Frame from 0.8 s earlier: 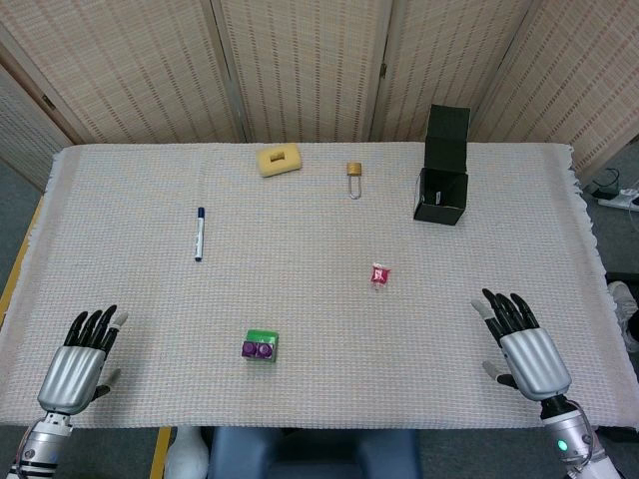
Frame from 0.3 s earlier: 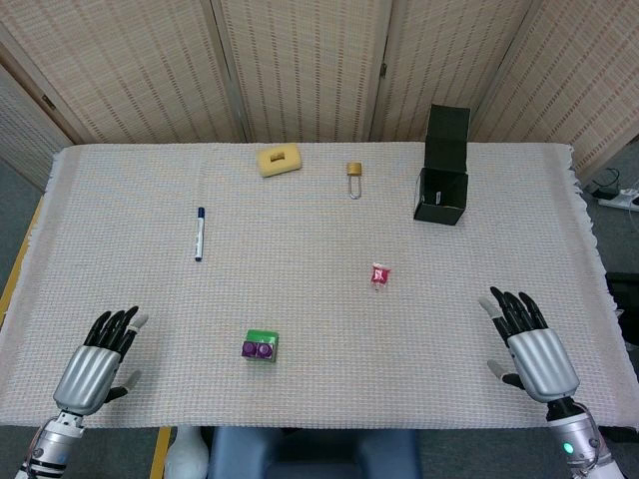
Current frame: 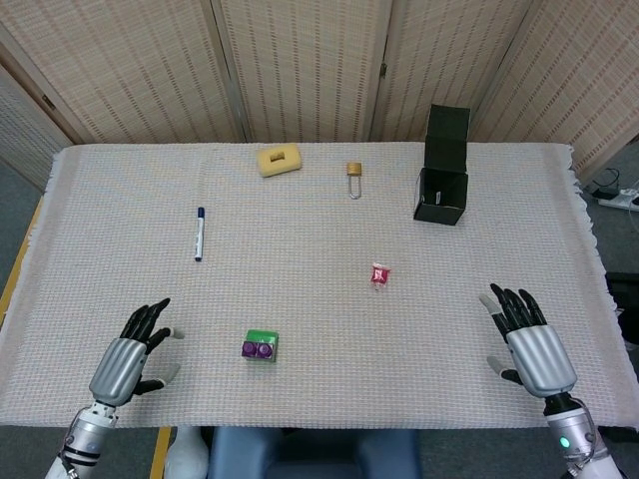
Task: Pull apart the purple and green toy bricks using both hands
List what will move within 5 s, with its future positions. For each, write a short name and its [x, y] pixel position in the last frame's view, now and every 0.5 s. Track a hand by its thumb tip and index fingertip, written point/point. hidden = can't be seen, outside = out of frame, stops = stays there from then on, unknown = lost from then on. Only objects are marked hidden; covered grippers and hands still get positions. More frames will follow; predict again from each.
purple toy brick: [258, 350] [258, 350] [258, 349] [259, 348] [258, 345] [247, 334] [237, 319] [249, 303] [246, 297] [257, 301] [269, 308]
green toy brick: [262, 345] [262, 345] [263, 345] [264, 344] [262, 341] [253, 328] [246, 311] [259, 298] [256, 292] [267, 296] [279, 303]
left hand: [179, 365]/[183, 336] [228, 352]/[236, 325] [241, 359]/[248, 329] [251, 361]/[256, 333] [252, 357]/[257, 333] [243, 345]/[246, 322] [235, 330]/[237, 308] [247, 316]/[249, 293] [244, 310]/[246, 287] [255, 313]/[257, 291] [267, 319]/[269, 297]
right hand: [488, 357]/[480, 295] [496, 349]/[491, 286] [506, 348]/[507, 283] [514, 346]/[519, 281] [518, 345]/[523, 279] [493, 342]/[495, 276] [438, 337]/[435, 272] [368, 333]/[362, 270] [323, 326]/[319, 264] [298, 323]/[294, 259] [291, 327]/[286, 262]

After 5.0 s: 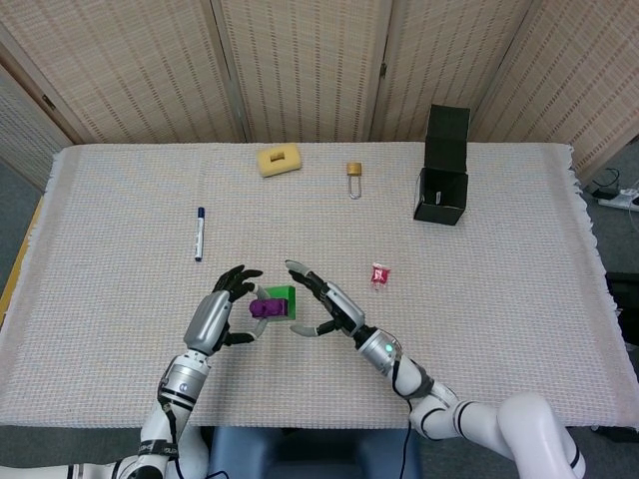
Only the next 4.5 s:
purple toy brick: [269, 308] [270, 310] [271, 310] [273, 309] [258, 299] [239, 291] [239, 304] [242, 315] [245, 327] [242, 338]
green toy brick: [279, 303] [282, 305] [283, 303] [284, 301] [294, 301] [307, 298] [352, 302] [382, 306] [385, 304] [384, 299]
left hand: [267, 319]/[269, 297] [268, 321]/[270, 299] [269, 321]/[271, 299] [271, 320]/[272, 298] [255, 311]/[257, 290] [236, 303]/[238, 281] [234, 316]/[237, 295] [237, 325]/[240, 305] [240, 332]/[242, 297] [237, 336]/[238, 279]
right hand: [291, 327]/[286, 262] [292, 323]/[283, 284] [292, 321]/[285, 282] [294, 318]/[287, 280] [304, 317]/[297, 279] [316, 314]/[310, 276] [362, 317]/[349, 282] [391, 321]/[374, 286] [399, 324]/[382, 278] [406, 325]/[388, 263]

